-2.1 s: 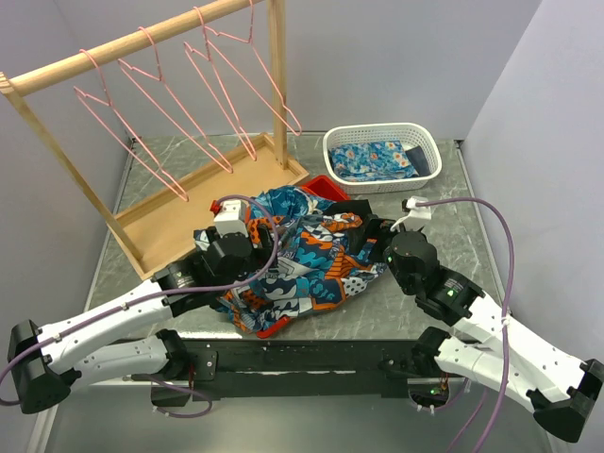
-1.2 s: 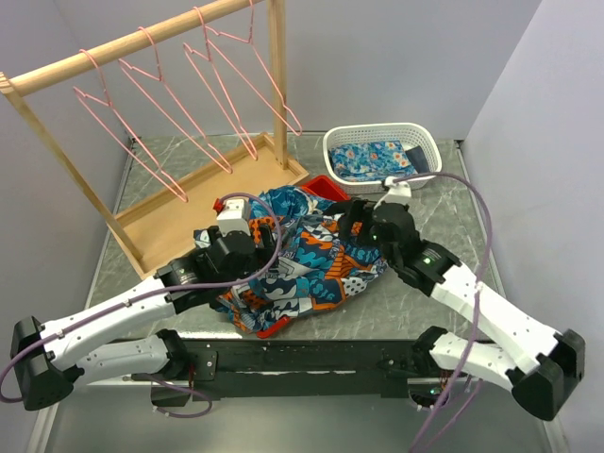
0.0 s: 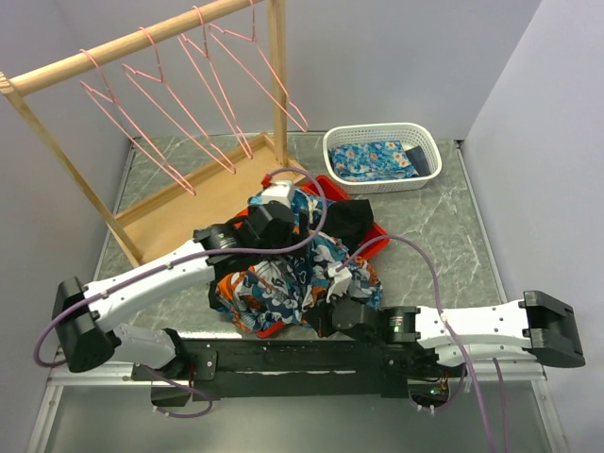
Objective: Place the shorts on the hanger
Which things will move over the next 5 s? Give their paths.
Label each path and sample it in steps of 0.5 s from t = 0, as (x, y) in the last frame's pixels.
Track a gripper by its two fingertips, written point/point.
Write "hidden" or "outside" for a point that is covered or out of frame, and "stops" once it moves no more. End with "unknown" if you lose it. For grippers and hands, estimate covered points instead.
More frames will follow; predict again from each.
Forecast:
blue and orange patterned shorts: (291, 277) (291, 277) (292, 277) (293, 276) (293, 275) (293, 273) (294, 272) (294, 272) (293, 270) (294, 266) (305, 242)
robot's left gripper: (275, 237)/(307, 242) (291, 245)/(322, 256) (317, 230)/(345, 242) (332, 232)/(354, 247) (331, 235)/(345, 247) (314, 226)/(314, 226) (289, 215)/(289, 215) (288, 217)/(288, 217) (286, 215)/(286, 215) (283, 209)/(283, 209) (277, 182)/(277, 182)
robot's right gripper: (304, 314)/(304, 314) (317, 297)/(335, 295) (361, 285)/(383, 295) (363, 288)/(384, 299) (363, 288)/(382, 298) (363, 285)/(384, 296) (367, 271)/(389, 283) (366, 259)/(380, 268) (357, 267)/(369, 274) (361, 267)/(371, 273) (370, 199)/(370, 199)

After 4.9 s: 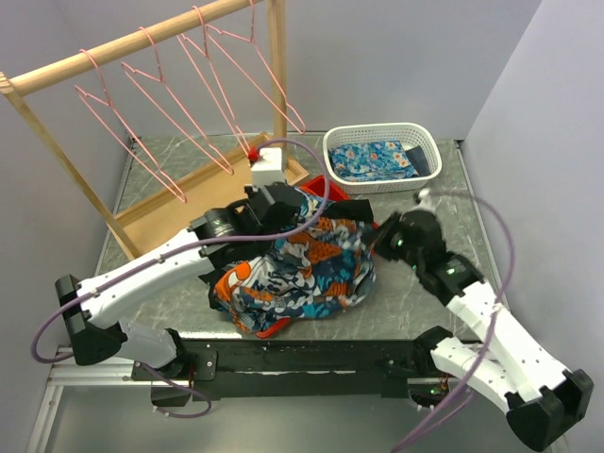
blue and orange patterned shorts: (296, 262) (330, 187) (334, 209) (331, 241) (326, 248) stops
robot's left gripper: (279, 201)/(279, 201) (254, 117)/(254, 117) (272, 169)/(272, 169) (272, 229)/(288, 231) (244, 188)/(273, 189) (133, 173)/(163, 155) (124, 164)/(149, 146) (135, 157)/(155, 143) (144, 157)/(154, 150) (141, 149)/(141, 149) (141, 158)/(141, 158)
robot's right gripper: (363, 236)/(363, 236) (418, 97)/(418, 97) (390, 157)/(390, 157) (370, 224)/(370, 224) (368, 221)/(368, 221) (361, 221)/(361, 221) (360, 221)/(360, 221) (359, 221)/(359, 221) (356, 222)/(356, 222) (353, 223)/(353, 223) (349, 223)/(349, 223)

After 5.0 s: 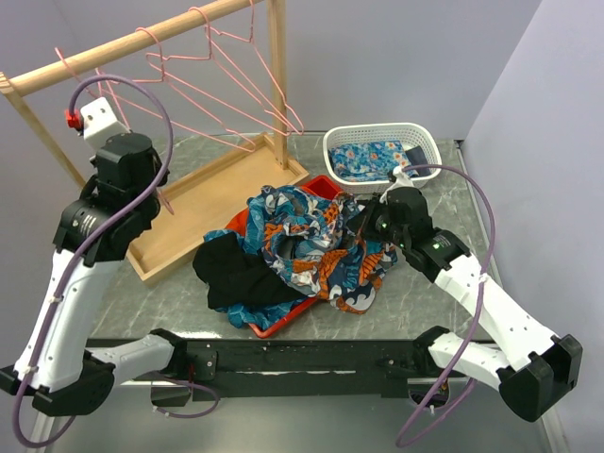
blue and orange patterned shorts: (325, 248) (325, 248) (325, 248) (325, 248) (325, 248) (325, 248) (326, 247) (326, 241) (330, 228) (334, 222) (334, 230)
pink wire hanger: (120, 132) (121, 151) (104, 171) (130, 191) (194, 216) (261, 241) (294, 244) (310, 234) (313, 224) (315, 218) (330, 224)
robot's left gripper: (141, 158)/(142, 158) (135, 183)/(135, 183) (120, 209)/(120, 209) (125, 239)/(126, 239) (193, 251)/(194, 251) (240, 270)/(240, 270) (270, 269)/(271, 269) (297, 256)/(297, 256) (304, 245)/(304, 245) (301, 242)/(302, 242) (318, 249)/(318, 249)
robot's right gripper: (349, 223)/(349, 223) (347, 224)/(347, 224) (344, 225)/(344, 225) (345, 223)/(345, 223) (353, 224)/(353, 224) (365, 218)/(365, 218) (359, 210)/(359, 210) (335, 204)/(335, 204) (339, 218)/(358, 216) (379, 169)/(396, 178) (367, 167)/(380, 181)

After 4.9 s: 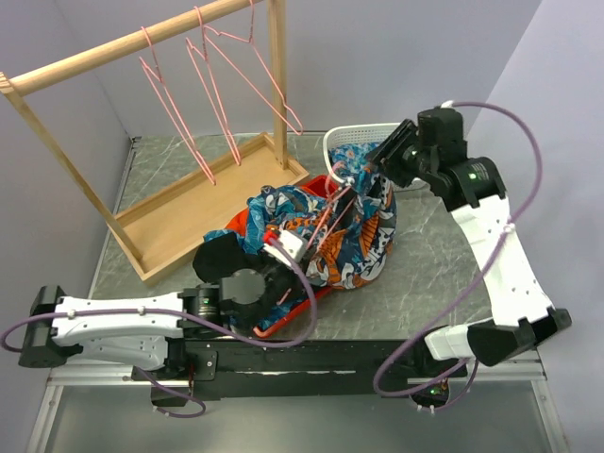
blue and orange patterned shorts: (335, 228) (332, 237) (333, 235) (334, 235) (336, 234) (344, 225) (350, 223) (355, 222) (359, 222) (359, 223) (350, 227)
pink wire hanger: (326, 222) (346, 231) (353, 241) (357, 249) (358, 246) (354, 226) (361, 212) (363, 205) (361, 203) (357, 202) (356, 206)
robot's left gripper: (314, 247)/(314, 247) (327, 250)/(327, 250) (322, 246)/(344, 264) (280, 246)/(301, 251) (272, 255)/(288, 258) (284, 248)/(284, 248) (291, 257)/(291, 257) (312, 253)/(312, 253) (347, 225)/(347, 225) (332, 215)/(357, 224) (309, 236)/(328, 255)
robot's right gripper: (367, 156)/(380, 169) (375, 194)/(382, 200) (377, 202)/(377, 202) (379, 196)/(379, 196) (381, 192)/(381, 192) (383, 170)/(383, 170) (403, 154)/(403, 154) (412, 157)/(412, 157) (411, 162)/(411, 162) (402, 170)/(402, 170) (392, 178)/(392, 178)

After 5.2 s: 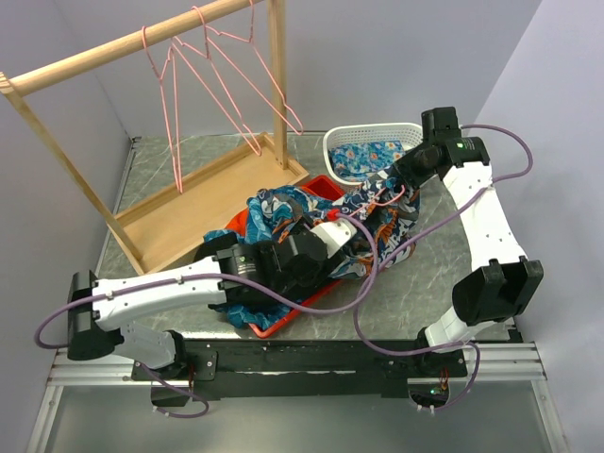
blue and orange patterned shorts: (345, 228) (344, 229) (346, 227) (358, 205) (320, 199) (305, 209) (298, 214) (282, 226) (273, 223) (260, 227) (244, 233)
pink wire hanger: (357, 209) (356, 211) (352, 211) (340, 170) (316, 134) (309, 144) (293, 156) (289, 171) (255, 164) (229, 170) (199, 176)
robot's left gripper: (306, 239)/(325, 260) (312, 228)/(328, 245) (327, 233)/(328, 234) (317, 202)/(318, 202) (287, 180)/(287, 180) (273, 189)/(273, 189) (255, 206)/(256, 206) (241, 212)/(241, 212) (219, 214)/(219, 214) (192, 219)/(193, 220) (178, 237)/(179, 238)
robot's right gripper: (391, 179)/(391, 179) (388, 181)/(388, 181) (386, 171)/(390, 177) (394, 125)/(412, 149) (388, 138)/(412, 146) (351, 141)/(360, 142) (375, 107)/(379, 108) (391, 131)/(425, 143) (396, 128)/(422, 148) (344, 164)/(365, 176) (290, 207)/(310, 206)

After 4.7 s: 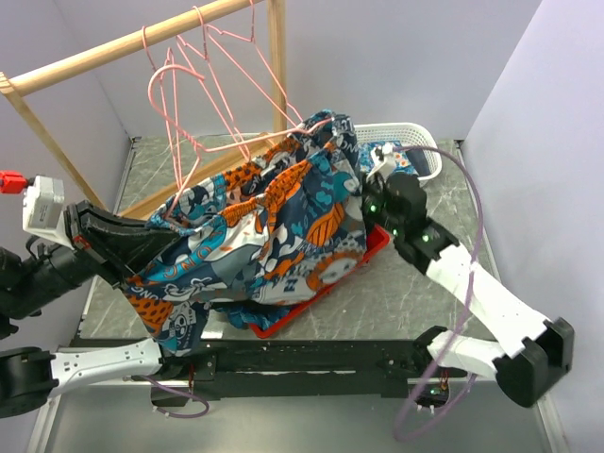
blue and orange patterned shorts: (253, 229) (236, 235) (219, 237) (194, 243) (161, 252) (140, 253) (131, 248) (137, 225) (141, 210) (147, 212) (155, 216)
pink wire hanger: (215, 173) (184, 179) (157, 179) (118, 194) (73, 211) (48, 206) (45, 189) (64, 161) (81, 139) (100, 136) (112, 139)
robot's left gripper: (184, 227)/(184, 227) (160, 241)/(160, 241) (125, 235)/(125, 236) (114, 254)/(114, 254) (78, 271)/(78, 271) (49, 271)/(49, 271) (61, 249)/(61, 248) (84, 213)/(85, 213) (99, 177)/(100, 176) (118, 162)/(119, 161) (138, 162)/(139, 162)
robot's right gripper: (309, 193)/(330, 197) (280, 202)/(304, 200) (252, 188)/(279, 183) (215, 216)/(244, 207) (180, 201)/(213, 193) (186, 185)/(223, 182) (200, 182)/(238, 180) (208, 179)/(246, 177) (220, 180)/(257, 178) (232, 184)/(269, 181) (258, 191)/(294, 188)

